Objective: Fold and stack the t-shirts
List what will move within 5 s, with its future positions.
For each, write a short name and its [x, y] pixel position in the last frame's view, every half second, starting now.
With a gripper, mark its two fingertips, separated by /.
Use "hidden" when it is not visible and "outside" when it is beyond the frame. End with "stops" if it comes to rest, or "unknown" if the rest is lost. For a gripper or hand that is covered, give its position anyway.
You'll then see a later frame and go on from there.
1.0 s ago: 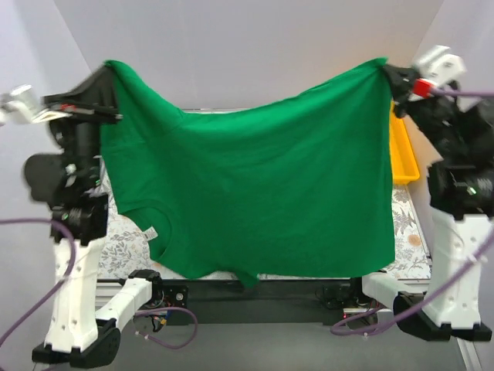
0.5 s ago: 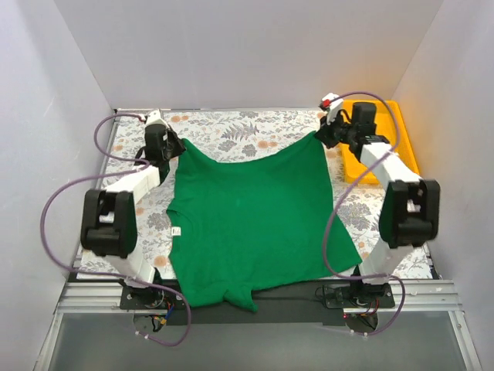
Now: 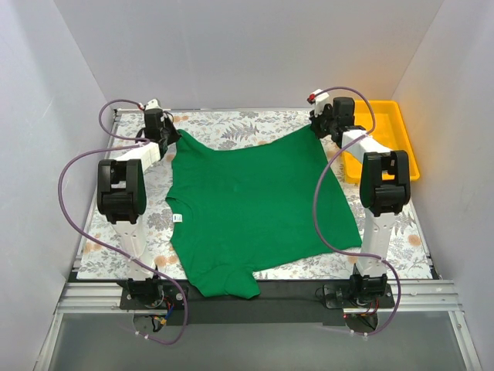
green t-shirt: [251, 207] [250, 206] [251, 207] [252, 208] [252, 210] [255, 213] [256, 214] [257, 216] [258, 219] stops
robot's left gripper: [177, 133]/[178, 132] [178, 128]/[179, 127] [178, 134]/[179, 133] [180, 144]/[181, 143] [181, 151]/[182, 151] [183, 160]/[185, 159] [185, 168]/[186, 167] [186, 175]/[188, 174] [187, 181]/[188, 180] [190, 189]/[192, 188] [192, 199]/[194, 198]
robot's right gripper: [312, 128]/[312, 128] [315, 126]/[315, 126] [321, 134]/[321, 134] [322, 139]/[322, 139] [327, 141]/[327, 141] [328, 141]/[328, 141] [328, 141]/[328, 141] [329, 148]/[329, 148] [335, 153]/[340, 151] [321, 164]/[326, 158] [317, 167]/[322, 162]

